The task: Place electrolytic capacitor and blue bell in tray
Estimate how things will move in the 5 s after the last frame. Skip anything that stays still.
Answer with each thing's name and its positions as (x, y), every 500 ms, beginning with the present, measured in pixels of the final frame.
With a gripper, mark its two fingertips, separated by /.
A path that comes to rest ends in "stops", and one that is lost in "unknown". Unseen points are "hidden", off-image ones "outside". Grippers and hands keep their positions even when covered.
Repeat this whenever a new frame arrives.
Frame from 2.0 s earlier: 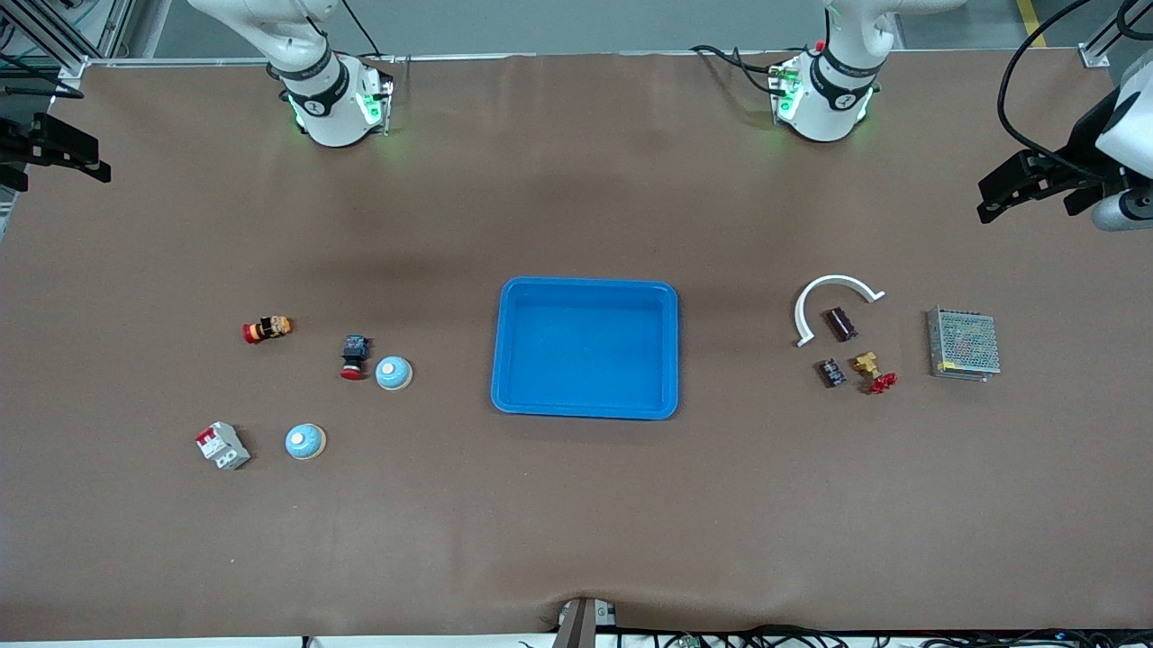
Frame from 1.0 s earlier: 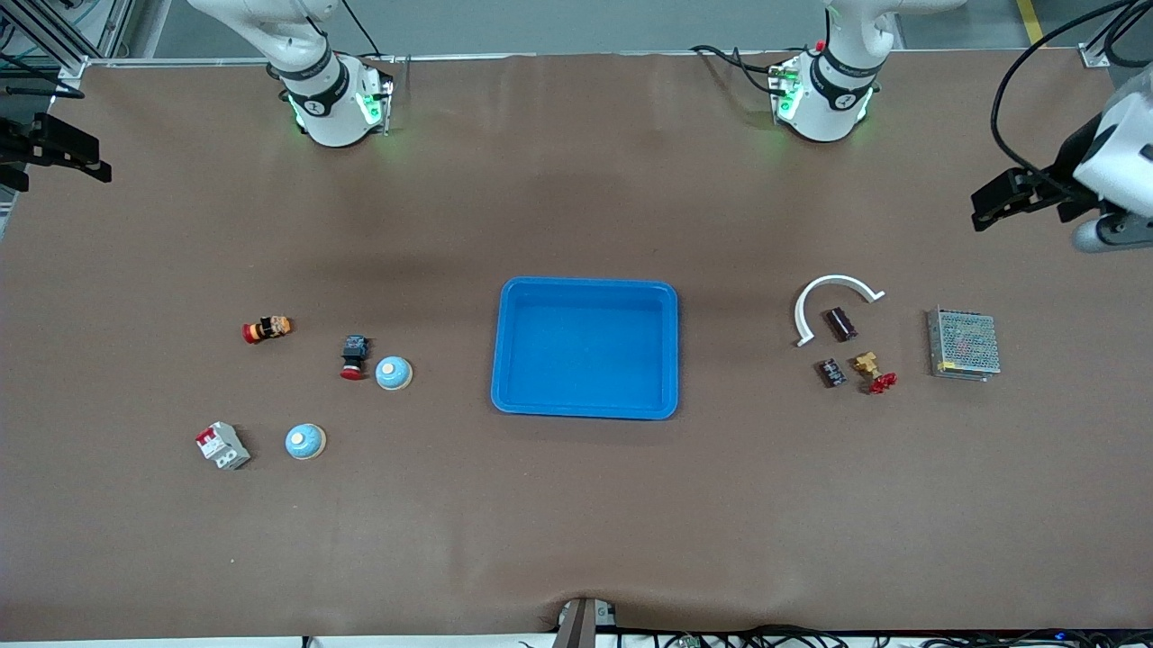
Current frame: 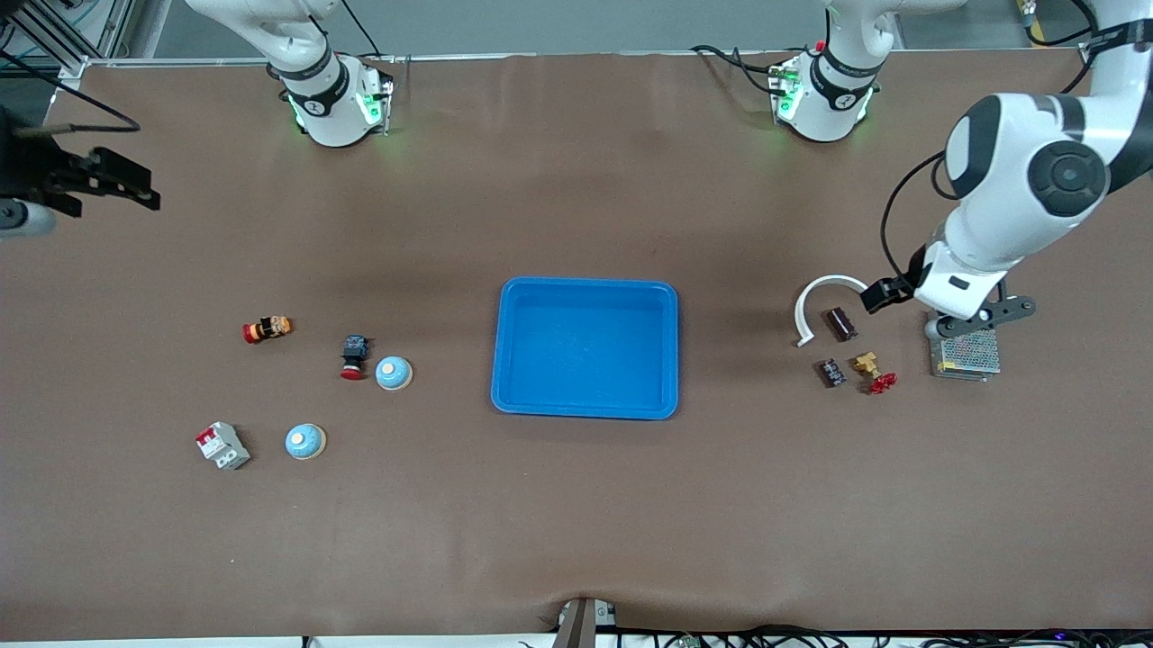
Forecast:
long dark electrolytic capacitor: (841, 324) (841, 324) (841, 324) (841, 324) (842, 327) (841, 338) (808, 347) (746, 343) (688, 331) (651, 326) (640, 326)
robot's left gripper: (874, 308)/(928, 293) (850, 313)/(893, 296) (838, 326)/(868, 309) (829, 330)/(854, 315) (834, 329)/(846, 322) (835, 340)/(848, 332) (802, 346)/(818, 339) (732, 341)/(747, 334) (686, 331)/(698, 322) (655, 325)/(665, 314) (637, 324)/(646, 312)
robot's right gripper: (84, 210)/(156, 203) (141, 277)/(206, 270) (179, 334)/(238, 328) (218, 370)/(272, 364) (232, 396)/(285, 390) (254, 412)/(304, 406) (266, 430)/(315, 420) (264, 442)/(312, 423) (262, 458)/(309, 433) stops

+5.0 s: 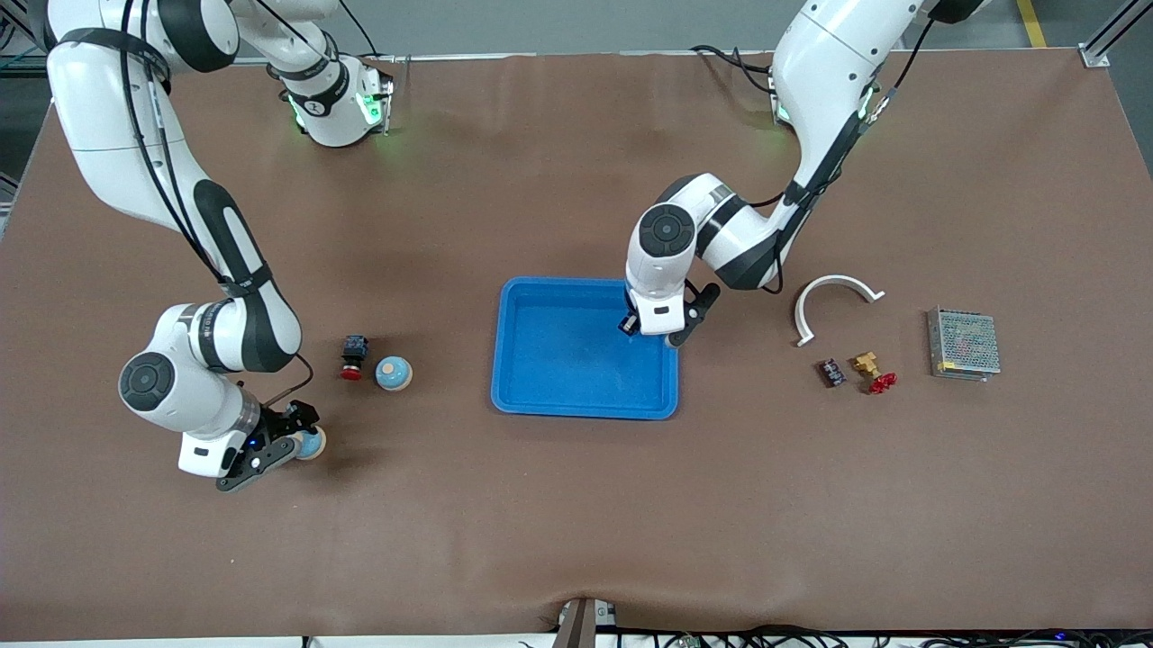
light blue bell: (306, 441) (306, 441) (306, 441) (306, 441) (308, 442) (331, 433) (367, 417) (403, 401) (463, 380) (516, 359) (532, 345)
short black electrolytic capacitor: (832, 373) (832, 373) (832, 373) (832, 373) hidden hidden hidden (832, 373) (833, 377) (831, 381) (813, 389)
robot's left gripper: (637, 324)/(647, 312) (633, 331)/(641, 318) (628, 349)/(647, 318) (660, 378)/(681, 334) (718, 395)/(738, 349) (790, 399)/(814, 355) (825, 396)/(850, 355) (828, 388)/(853, 351) (826, 383)/(841, 361) (829, 386)/(838, 372) (818, 396)/(829, 382)
robot's right gripper: (268, 459)/(312, 431) (273, 455)/(317, 428) (279, 454)/(322, 427) (286, 452)/(321, 429) (289, 451)/(320, 431) (299, 445)/(330, 426) (326, 427)/(360, 415) (388, 398)/(424, 395) (456, 371)/(492, 373) (502, 352)/(537, 357) (521, 335)/(554, 341)

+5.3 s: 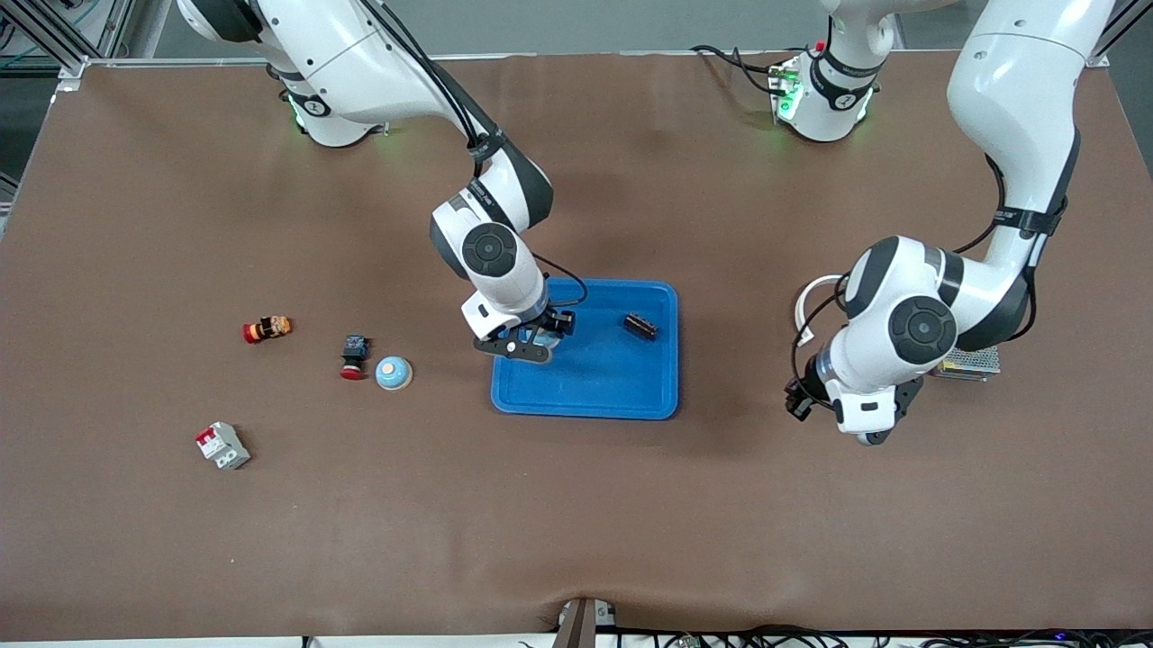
short black electrolytic capacitor: (800, 394) (744, 390) (687, 385) (640, 382) stops
robot's left gripper: (793, 400)/(804, 386) (716, 385)/(725, 369) (654, 381)/(662, 366) (635, 384)/(642, 369) (636, 385)/(643, 370) (636, 385)/(644, 368) (639, 405)/(663, 363) (706, 400)/(746, 362) (820, 392)/(871, 358) (893, 343)/(960, 321) (936, 270)/(1014, 255)
robot's right gripper: (528, 327)/(561, 332) (528, 324)/(560, 329) (531, 321)/(562, 326) (530, 321)/(562, 326) (526, 319)/(569, 327) (507, 295)/(557, 305) (439, 307)/(494, 308) (406, 325)/(462, 319) (362, 350)/(418, 340) (356, 371)/(409, 356) (344, 392)/(392, 367)

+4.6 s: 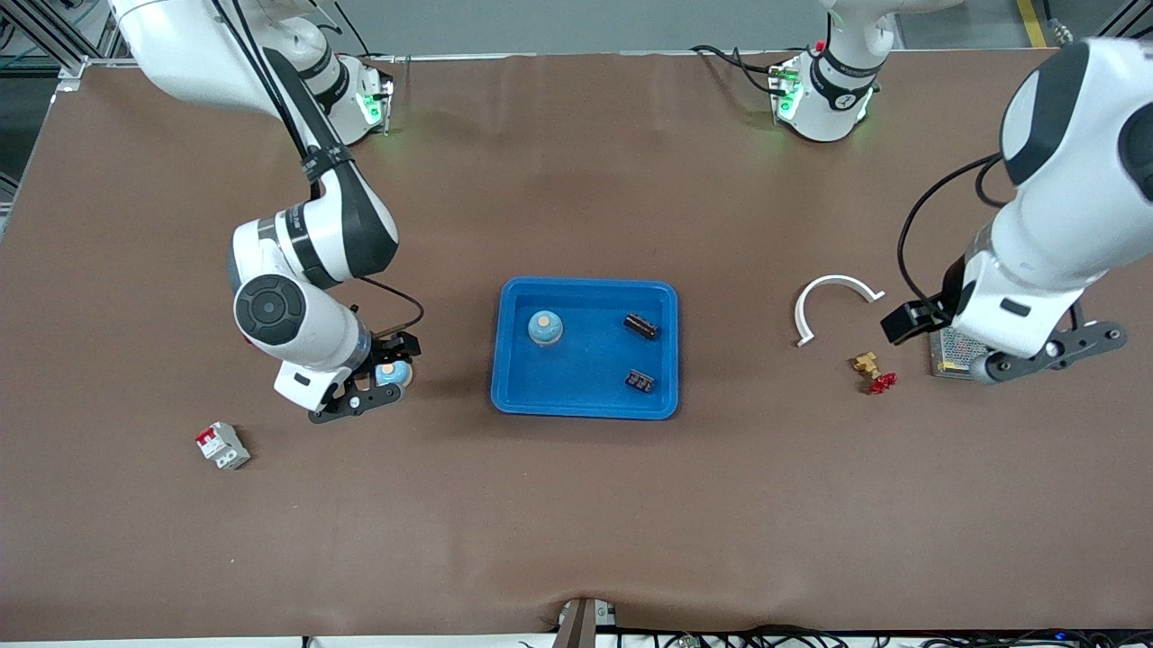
robot's left gripper: (897, 338)/(966, 316) (946, 261)/(1024, 246) (980, 214)/(1059, 204) (975, 216)/(1053, 207) (957, 218)/(1033, 212) (946, 217)/(1022, 211) stops
robot's right gripper: (354, 374)/(407, 358) (344, 394)/(392, 368) (350, 397)/(394, 369) (356, 389)/(399, 362) (366, 386)/(407, 359) (369, 388)/(409, 361) stops

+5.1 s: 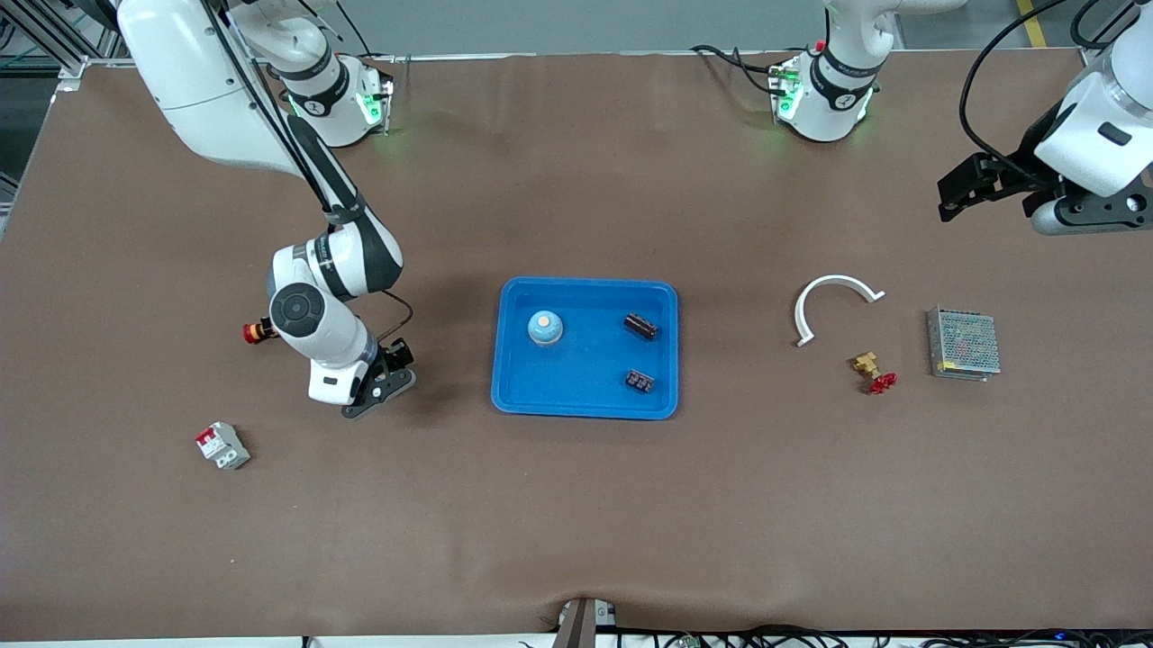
light blue bell: (393, 374) (438, 372) (483, 369) (512, 368) (522, 369) (531, 370) stops
robot's right gripper: (374, 391)/(402, 372) (402, 386)/(436, 375) (469, 365)/(504, 364) (502, 363)/(535, 365) (516, 362)/(549, 365) (522, 362)/(554, 365) (524, 368)/(556, 372) (525, 371)/(558, 374) (515, 373)/(561, 379) (481, 328)/(534, 335) (359, 254)/(423, 253)

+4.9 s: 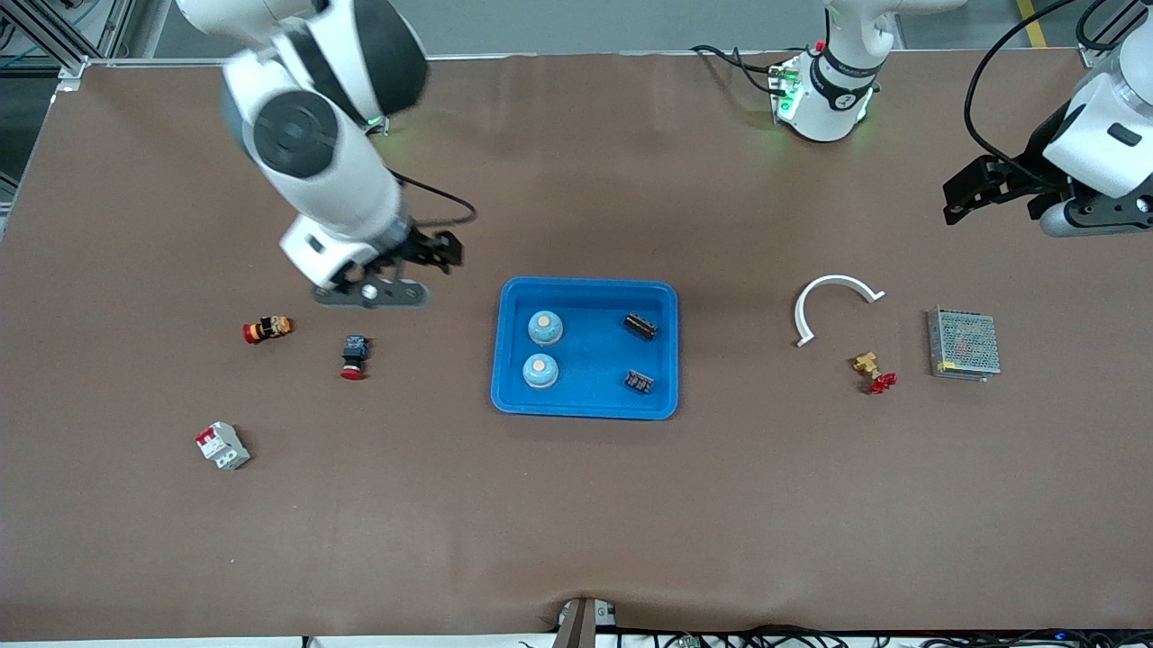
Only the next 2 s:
robot's right gripper: (383, 266)/(445, 265) (229, 201)/(299, 193) (123, 186)/(193, 183) (88, 170)/(158, 172) (87, 178)/(154, 181)

